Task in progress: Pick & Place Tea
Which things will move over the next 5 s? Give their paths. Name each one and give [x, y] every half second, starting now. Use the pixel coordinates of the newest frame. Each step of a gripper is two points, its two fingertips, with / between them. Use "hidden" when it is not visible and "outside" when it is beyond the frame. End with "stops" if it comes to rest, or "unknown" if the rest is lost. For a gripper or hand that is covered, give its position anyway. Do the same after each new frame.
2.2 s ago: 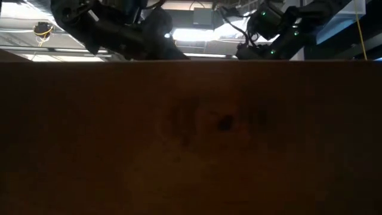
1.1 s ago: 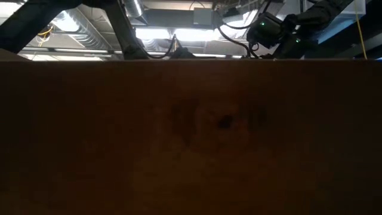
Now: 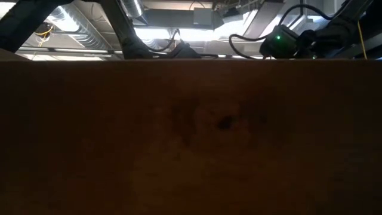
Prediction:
left gripper: [194, 107]/[182, 107] [194, 107]/[182, 107] [194, 107]/[182, 107] [194, 107]/[182, 107] [194, 107]/[182, 107] [194, 107]/[182, 107] [194, 107]/[182, 107] [194, 106]/[184, 106] [200, 101]/[194, 101] [215, 91]/[211, 92] [230, 81]/[227, 82]
right gripper: [254, 105]/[272, 107] [254, 102]/[272, 105] [247, 107]/[262, 109] [242, 110]/[253, 113] [242, 110]/[251, 113] [242, 110]/[249, 113] [242, 110]/[248, 113] [245, 106]/[251, 109] [251, 96]/[257, 99] [252, 90]/[258, 93] [254, 84]/[260, 87]

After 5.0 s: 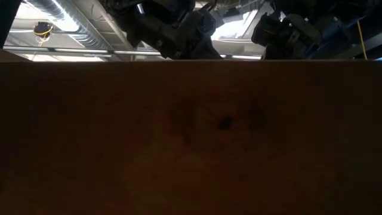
green tea packet: hidden hidden hidden hidden [234, 41] [233, 29] [231, 18] [261, 9] [337, 3] [365, 6] [364, 13]
left gripper: [230, 81]/[227, 82] [228, 81]/[225, 82] [226, 80]/[223, 82] [224, 70]/[222, 72] [223, 38]/[222, 41] [222, 29]/[221, 33] [220, 21]/[219, 25] [219, 28]/[217, 32] [218, 57]/[213, 60] [223, 67]/[217, 71] [226, 66]/[220, 70]
right gripper: [254, 84]/[260, 87] [252, 81]/[260, 87] [250, 79]/[258, 85] [247, 64]/[253, 70] [251, 29]/[254, 36] [247, 20]/[249, 26] [242, 11]/[244, 15] [268, 4]/[269, 7] [336, 1]/[341, 2] [373, 4]/[377, 7] [377, 8]/[380, 15]

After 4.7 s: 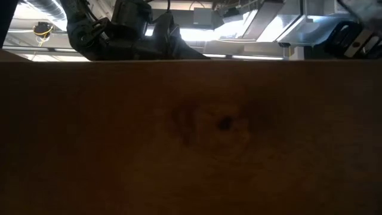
green tea packet: [364, 10] [364, 15] [364, 21] [364, 27] hidden hidden hidden hidden hidden hidden hidden
left gripper: [226, 66]/[220, 70] [226, 66]/[220, 70] [226, 66]/[220, 70] [226, 66]/[220, 70] [224, 66]/[218, 70] [223, 66]/[217, 70] [222, 66]/[216, 71] [219, 68]/[213, 72] [216, 70]/[210, 74] [209, 76]/[202, 79] [196, 86]/[187, 89]
right gripper: [379, 6]/[381, 12] [376, 9]/[378, 17] [373, 12]/[375, 22] [370, 15]/[371, 27] [362, 34]/[370, 43] [353, 53]/[368, 59] [344, 70]/[365, 73] [331, 78]/[352, 81] [318, 85]/[339, 88] [301, 88]/[322, 91] [288, 87]/[309, 90]

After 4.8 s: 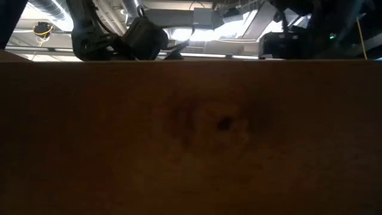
left gripper: [200, 84]/[191, 87] [189, 90]/[180, 93] [185, 93]/[176, 96] [185, 93]/[176, 96] [185, 93]/[176, 96] [190, 90]/[181, 93] [217, 86]/[208, 89] [230, 89]/[221, 92] [230, 97]/[221, 100] [233, 102]/[224, 105] [233, 102]/[224, 105]
right gripper: [286, 87]/[307, 90] [291, 87]/[312, 90] [295, 87]/[316, 90] [293, 87]/[314, 90] [281, 91]/[301, 94] [266, 93]/[286, 96] [273, 91]/[293, 94] [281, 88]/[302, 91] [286, 87]/[306, 90] [284, 91]/[300, 94] [284, 96]/[295, 99]

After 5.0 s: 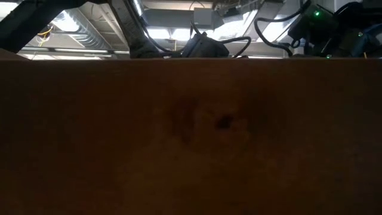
left gripper: [233, 102]/[224, 105] [233, 102]/[224, 105] [233, 102]/[224, 105] [228, 90]/[221, 93] [221, 70]/[215, 73] [213, 51]/[210, 54] [211, 29]/[219, 43] [197, 0]/[224, 5] [185, 0]/[212, 0] [179, 0]/[206, 0] [179, 0]/[203, 0]
right gripper: [284, 96]/[295, 99] [284, 101]/[290, 104] [282, 102]/[287, 105] [278, 88]/[282, 92] [273, 67]/[276, 70] [268, 45]/[270, 49] outside outside outside outside outside

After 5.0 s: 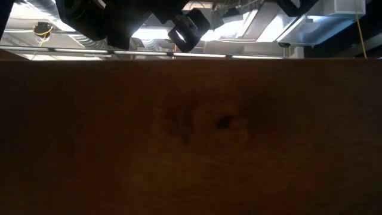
orange tea packet: hidden hidden hidden hidden [185, 0] [194, 0] [175, 0] [159, 0] stops
left gripper: [179, 0]/[203, 0] [181, 0]/[197, 0] [184, 0]/[191, 0] [185, 0]/[191, 0] [188, 0]/[194, 3] [179, 0]/[184, 1] [155, 0]/[159, 0] [139, 0]/[143, 0] [137, 0]/[142, 0] stops
right gripper: outside outside outside outside outside [226, 12]/[223, 16] [229, 5]/[230, 8] [231, 2]/[232, 6] [230, 5]/[229, 12] [229, 7]/[227, 17] [230, 8]/[228, 18]

